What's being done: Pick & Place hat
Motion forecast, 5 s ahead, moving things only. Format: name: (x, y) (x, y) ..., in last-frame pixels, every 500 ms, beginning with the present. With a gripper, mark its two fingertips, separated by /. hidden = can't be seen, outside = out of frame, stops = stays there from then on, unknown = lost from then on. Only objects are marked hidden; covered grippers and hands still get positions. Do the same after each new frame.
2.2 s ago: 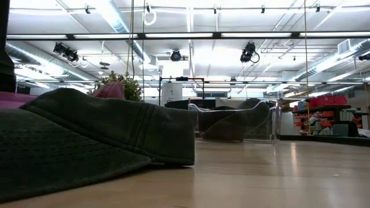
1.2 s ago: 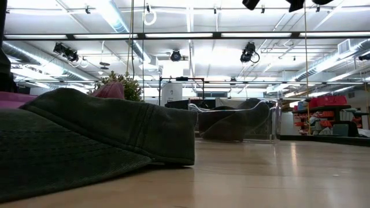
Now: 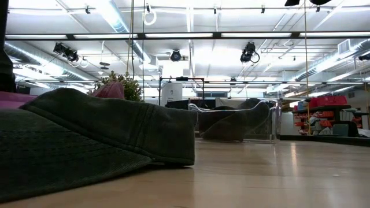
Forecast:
maroon cap: hidden (246, 0) hidden hidden hidden hidden hidden (191, 0) (128, 0) (104, 0) (85, 7)

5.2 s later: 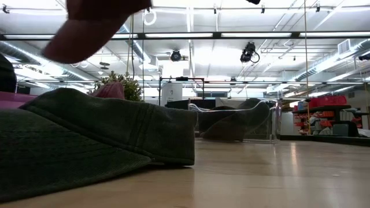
maroon cap: (101, 12) (73, 30) (51, 48) (51, 60) (52, 73) (56, 84) (61, 95) (78, 102) stops
robot's left gripper: outside outside (40, 4)/(39, 4) (51, 27)/(51, 27) (32, 40)/(32, 40) (40, 50)/(40, 50) (65, 81)/(64, 81) (94, 91)/(92, 90) (82, 85)/(70, 81) (113, 13)/outside outside

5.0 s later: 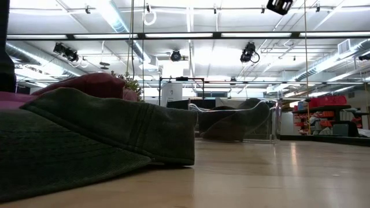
dark green cap: (84, 140) (84, 140) (84, 140) (84, 140) (85, 141) (88, 136) (136, 86) (203, 24) (229, 17) (241, 9) (240, 8)
robot's left gripper: outside (147, 24)/(124, 11) (129, 21)/outside (80, 71)/(19, 42) (63, 109)/outside (56, 111)/(52, 110) (110, 46)/(109, 46) (203, 5)/(203, 5) outside outside outside
robot's right gripper: outside outside/(282, 9) outside/(286, 26) outside/(278, 13) outside/(275, 9) outside/(275, 8) outside/(275, 8) outside/(274, 8) (265, 2)/(266, 22) outside/(263, 11) outside

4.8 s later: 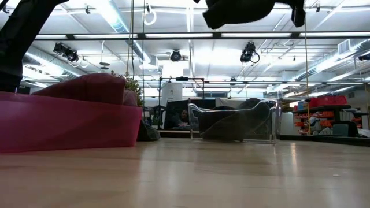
dark green cap: (240, 6) (241, 11) (238, 37) (234, 63) (236, 94) (235, 110) (236, 115) (240, 117) (240, 113) stops
clear plastic bin: (235, 121) (235, 121) (235, 121) (235, 121) (235, 121) (235, 121) (238, 122) (242, 122) stops
robot's left gripper: outside outside outside outside outside outside outside outside outside (173, 3)/outside (178, 23)/(179, 16)
robot's right gripper: outside/(263, 2) (263, 0)/(263, 1) (271, 10)/(271, 10) (251, 31)/(251, 31) (247, 69)/(247, 70) (235, 86)/(235, 86) (238, 99)/(238, 100) (247, 102)/(251, 104) (247, 83)/(255, 89) (245, 47)/(253, 56) (242, 21)/(247, 35)

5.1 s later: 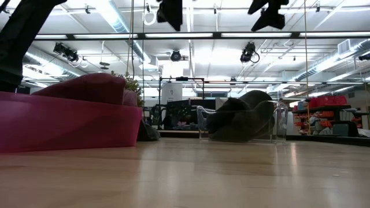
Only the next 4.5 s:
black cap: (137, 129) (137, 129) (137, 129) (137, 129) (137, 129) (141, 125) (161, 100) (172, 61) (203, 20) (209, 4)
robot's left gripper: (178, 29)/(179, 22) (145, 88)/(145, 86) (153, 106)/(156, 104) (145, 121)/(143, 125) (138, 128)/(135, 131) (138, 123)/(138, 123) (172, 79)/(172, 79) (178, 42)/(178, 42) outside outside
robot's right gripper: (247, 15)/(251, 31) (251, 6)/(254, 20) (244, 6)/(247, 21) (240, 11)/(244, 26) (240, 11)/(244, 25) (241, 12)/(245, 26) (245, 14)/(250, 28) (257, 7)/(262, 20) (258, 11)/(263, 22) (244, 3)/(251, 17)

